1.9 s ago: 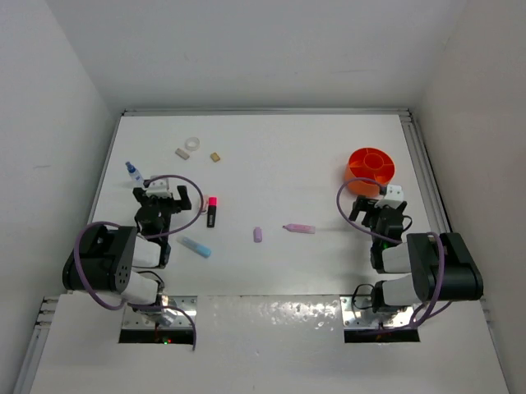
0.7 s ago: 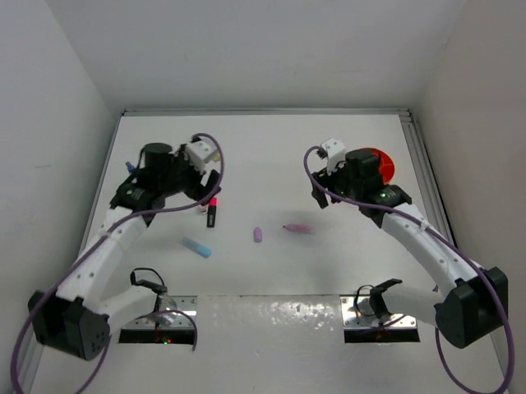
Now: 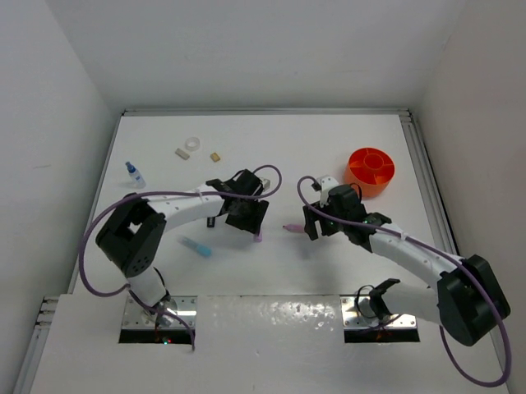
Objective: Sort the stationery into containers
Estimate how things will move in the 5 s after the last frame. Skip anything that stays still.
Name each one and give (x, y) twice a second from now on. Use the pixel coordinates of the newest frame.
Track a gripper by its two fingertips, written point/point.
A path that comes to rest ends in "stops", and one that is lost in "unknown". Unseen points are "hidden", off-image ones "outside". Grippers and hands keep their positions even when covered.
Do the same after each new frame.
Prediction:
purple highlighter cap: (258, 235) (257, 234) (255, 231) hidden hidden hidden (238, 215) (236, 215) (236, 216) (235, 216) hidden
robot's left gripper: (246, 230)/(258, 235) (250, 231)/(259, 234) (251, 231)/(255, 232) (236, 213)/(239, 216) (234, 221)/(236, 226) (245, 211)/(246, 216) (239, 214)/(241, 219) (234, 215)/(236, 220) stops
robot's right gripper: (306, 228)/(326, 220) (309, 227)/(330, 221) (316, 219)/(335, 232) (303, 211)/(317, 226) (300, 225)/(323, 216) (292, 212)/(309, 197) (309, 236)/(316, 217) (305, 239)/(308, 227) (301, 238)/(307, 219) (307, 196)/(324, 208) (303, 213)/(309, 230)

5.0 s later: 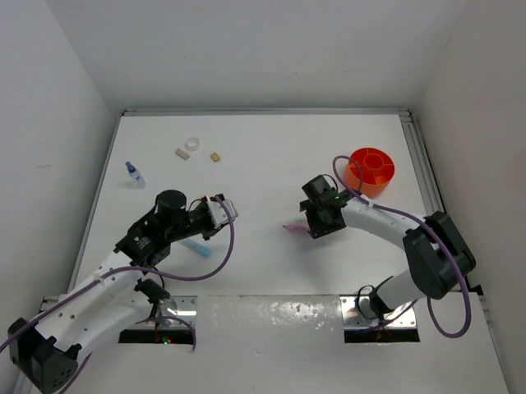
purple highlighter cap: hidden hidden hidden hidden (274, 173) (274, 160) (277, 154) (278, 152) stops
purple highlighter body: (299, 228) (303, 225) (306, 222) (304, 186) (294, 125) (288, 104) (282, 115) (286, 116) (288, 117) (290, 122) (292, 127)
robot's left gripper: (233, 213)/(234, 218) (231, 212)/(233, 217) (231, 211)/(233, 216) (240, 209)/(242, 213) (265, 186)/(267, 190) (274, 160)/(275, 165) (276, 153)/(278, 157) (278, 150)/(279, 154) stops
robot's right gripper: (304, 213)/(310, 230) (300, 225)/(305, 237) (303, 225)/(304, 229) (306, 185)/(310, 186) (292, 116)/(294, 113) (287, 102)/(286, 98) (281, 118)/(280, 116) (285, 118)/(284, 115) (288, 120)/(287, 117) (291, 128)/(290, 123) (290, 132)/(290, 127)

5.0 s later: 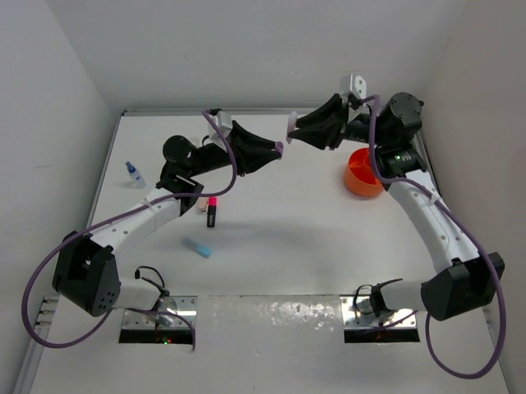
purple highlighter cap: (279, 149) (282, 150) (284, 151) (286, 153) (286, 153) (285, 154) (283, 159) (284, 165) (285, 169) stops
purple highlighter body: (292, 127) (294, 124) (294, 124) (291, 129) (290, 131) (288, 136) (285, 144) (283, 151) stops
robot's left gripper: (279, 148)/(280, 152) (281, 148)/(282, 152) (285, 151)/(286, 156) (286, 151)/(287, 156) (286, 152)/(287, 157) (285, 151)/(286, 156) (283, 155)/(284, 160) (285, 164)/(285, 169) stops
robot's right gripper: (290, 132)/(290, 127) (289, 132)/(289, 126) (294, 127)/(293, 121) (289, 133)/(288, 128) (290, 134)/(289, 129) (288, 138)/(287, 133) (284, 149)/(284, 143) (282, 158)/(281, 152) stops

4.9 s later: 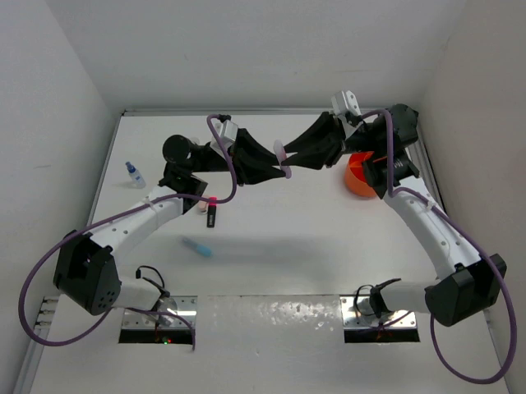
purple highlighter cap: (286, 170) (285, 166) (285, 162) (285, 160) (285, 159) (285, 160) (284, 161) (284, 161) (285, 161) (286, 159) (286, 152)
purple highlighter body: (281, 155) (278, 152) (277, 149) (279, 146) (280, 144) (281, 145) (281, 146) (281, 145) (282, 144) (284, 143) (282, 137)
robot's left gripper: (286, 166)/(286, 172) (284, 159)/(284, 165) (284, 159)/(283, 164) (285, 159)/(284, 165) (285, 158)/(285, 163) (285, 151)/(285, 170) (282, 133)/(282, 169) (284, 130)/(285, 151) (287, 129)/(290, 148) (290, 137)/(290, 143) (289, 131)/(290, 136)
robot's right gripper: (282, 160)/(281, 155) (284, 172)/(281, 152) (283, 174)/(280, 153) (281, 172)/(280, 157) (281, 169)/(280, 163) (281, 169)/(280, 163) (281, 170)/(280, 164) (281, 168)/(280, 162) (281, 169)/(281, 163) (282, 168)/(281, 162) (280, 159)/(280, 154)

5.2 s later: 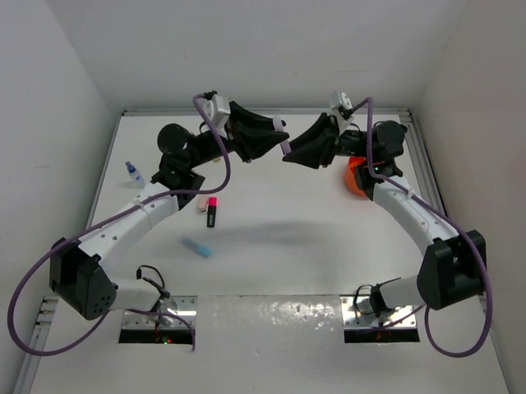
purple highlighter cap: (286, 149) (280, 157) (278, 154) (278, 154) (278, 154) (277, 157) hidden hidden hidden hidden (273, 163)
purple highlighter body: (281, 134) (285, 139) (283, 137) (280, 138) (279, 139) (279, 142) (284, 143) (284, 144) (284, 144) (282, 144) (279, 144)
robot's left gripper: (287, 129)/(288, 135) (293, 136)/(295, 142) (290, 135)/(292, 140) (287, 136)/(289, 141) (287, 137)/(289, 143) (289, 141)/(291, 147) (289, 148)/(290, 152) (288, 148)/(289, 152) (287, 150)/(288, 154) (286, 150)/(287, 153) (283, 150)/(284, 152)
robot's right gripper: (283, 156)/(283, 151) (275, 164)/(274, 159) (274, 160)/(274, 155) (274, 159)/(275, 154) (275, 157)/(275, 152) (273, 161)/(273, 156) (272, 162)/(272, 157) (272, 163)/(273, 159) (272, 165)/(273, 161) (273, 165)/(273, 162) (277, 161)/(277, 159)

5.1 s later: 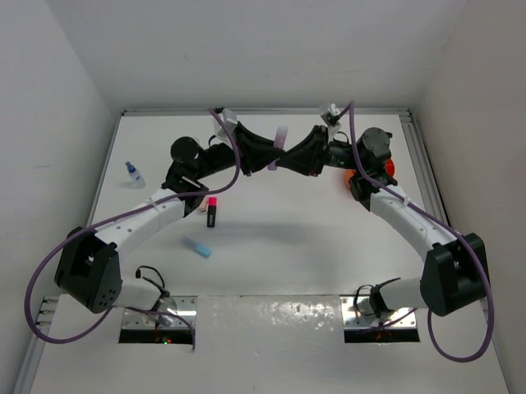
purple highlighter cap: (273, 163) (272, 180) (266, 188) (263, 194) (262, 196) (262, 196) (262, 196) (263, 196) (266, 194) (272, 159) (278, 115)
purple highlighter body: (279, 144) (279, 161) (275, 172) (276, 183) (277, 187) (277, 187) (277, 187) (278, 188) (281, 187) (289, 159) (296, 124)
robot's left gripper: (283, 150)/(284, 152) (281, 170)/(282, 172) (277, 177)/(278, 179) (274, 192)/(274, 194) (273, 197)/(274, 200) (274, 197)/(274, 200) (274, 197)/(274, 199) (274, 197)/(274, 200) (274, 181)/(277, 208) (260, 145)/(269, 161) (257, 154)/(268, 160)
robot's right gripper: (277, 160)/(277, 159) (284, 156)/(284, 146) (294, 158)/(299, 143) (283, 180)/(287, 165) (277, 194)/(278, 180) (276, 192)/(278, 181) (276, 189)/(277, 184) (276, 190)/(277, 188) (280, 188)/(281, 185) (299, 151)/(301, 149) (305, 122)/(307, 121)

